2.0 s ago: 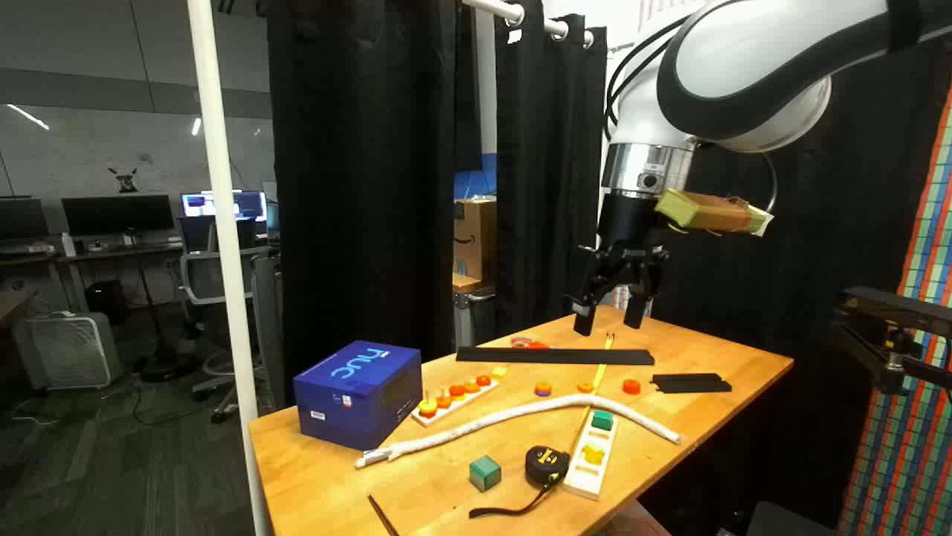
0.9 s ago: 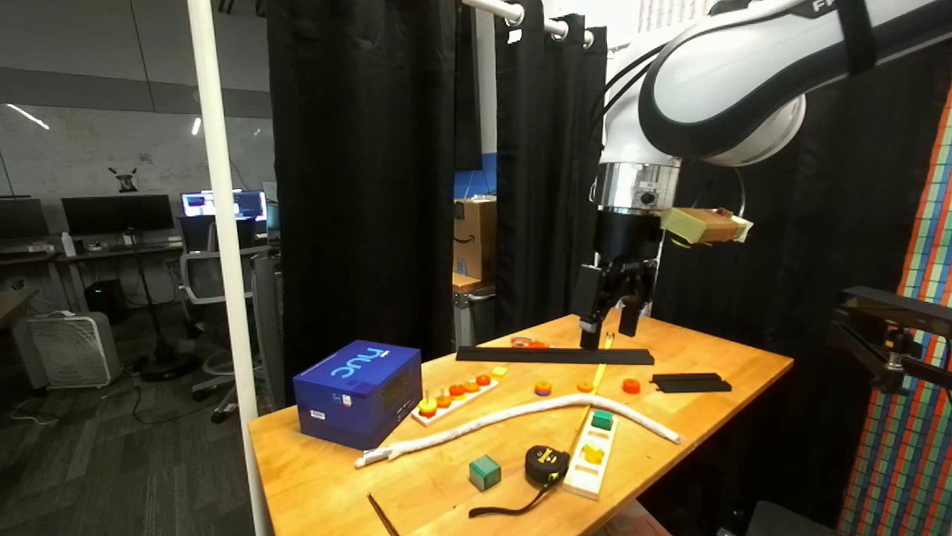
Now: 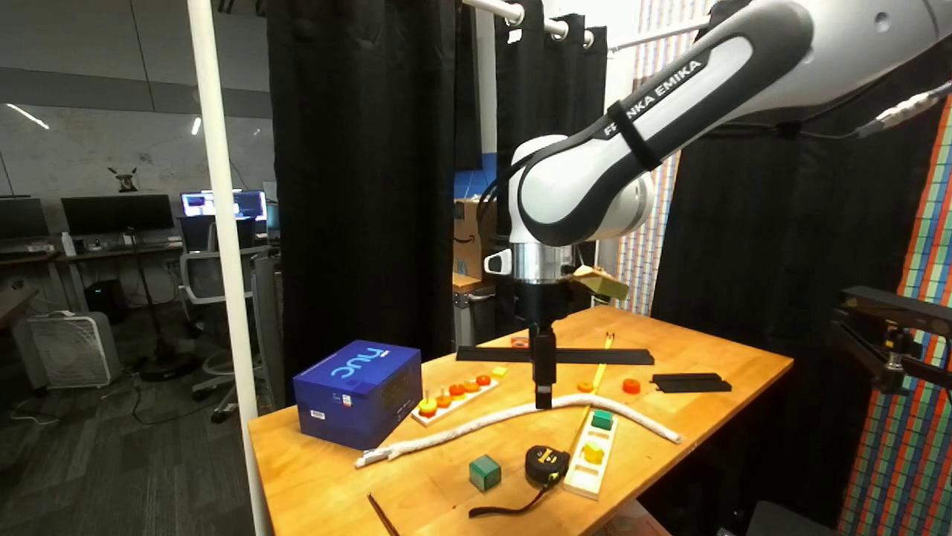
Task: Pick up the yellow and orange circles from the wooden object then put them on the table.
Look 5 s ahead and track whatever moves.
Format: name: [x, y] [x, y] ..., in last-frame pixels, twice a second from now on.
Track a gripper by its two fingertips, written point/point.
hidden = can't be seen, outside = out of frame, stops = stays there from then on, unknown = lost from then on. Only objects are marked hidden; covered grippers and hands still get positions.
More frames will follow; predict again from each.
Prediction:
gripper: [540, 380]/[544, 406] [500, 376]/[521, 397] [469, 360]/[494, 380] [467, 358]/[492, 377] [460, 372]/[483, 391] [454, 381]/[475, 399] [450, 381]/[472, 399] [450, 385]/[471, 402] [455, 392]/[465, 400] [454, 390]/[464, 397] [446, 375]/[456, 383]

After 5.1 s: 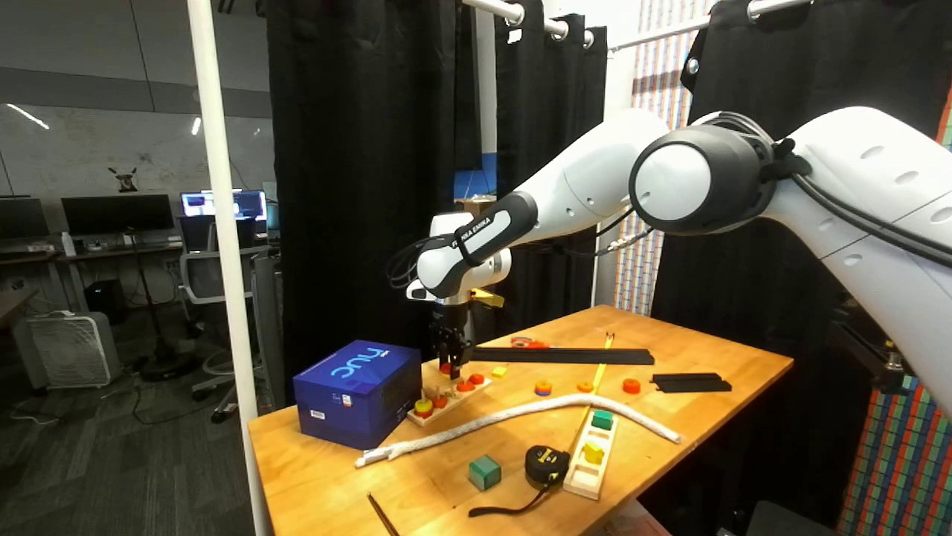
orange ring: [448, 368] [462, 348] [491, 344] [509, 359] [516, 372] [522, 385] [529, 397] [532, 404] [535, 412] stops
yellow ring: [448, 374] [463, 354] [491, 350] [509, 365] [516, 378] [522, 391] [529, 403] [533, 410] [538, 416] stops
gripper: [446, 369]/[456, 377] [461, 349]/[470, 356] [492, 345]/[501, 351] [510, 362]/[518, 367] [515, 379]/[523, 384] [521, 392]/[528, 397] [529, 401]/[536, 406] [535, 408]/[542, 413] [536, 405]/[551, 414] [528, 382]/[545, 393] [512, 314]/[516, 326]

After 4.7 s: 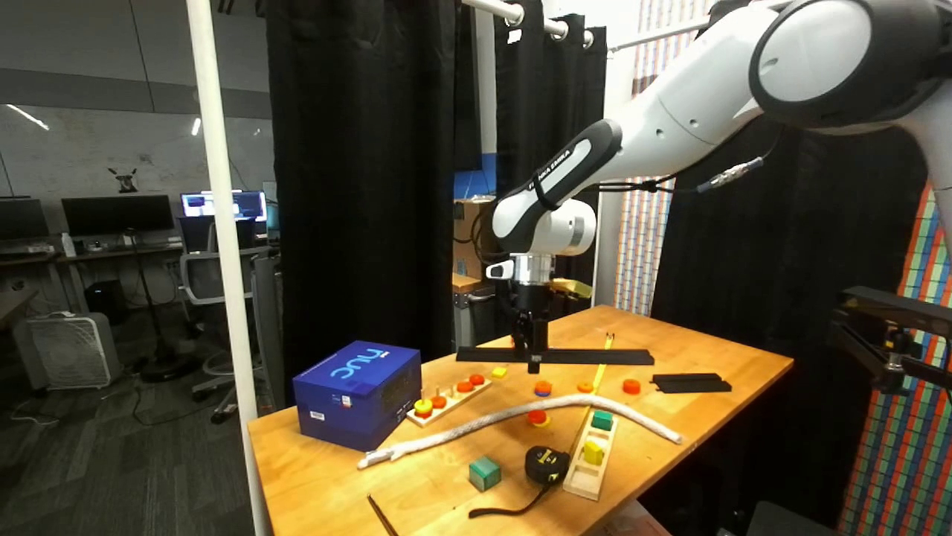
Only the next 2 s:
gripper: [521, 363]/[535, 375] [514, 286]/[511, 298] [559, 196]/[540, 206] [644, 168]/[613, 183] [723, 189]/[684, 202]

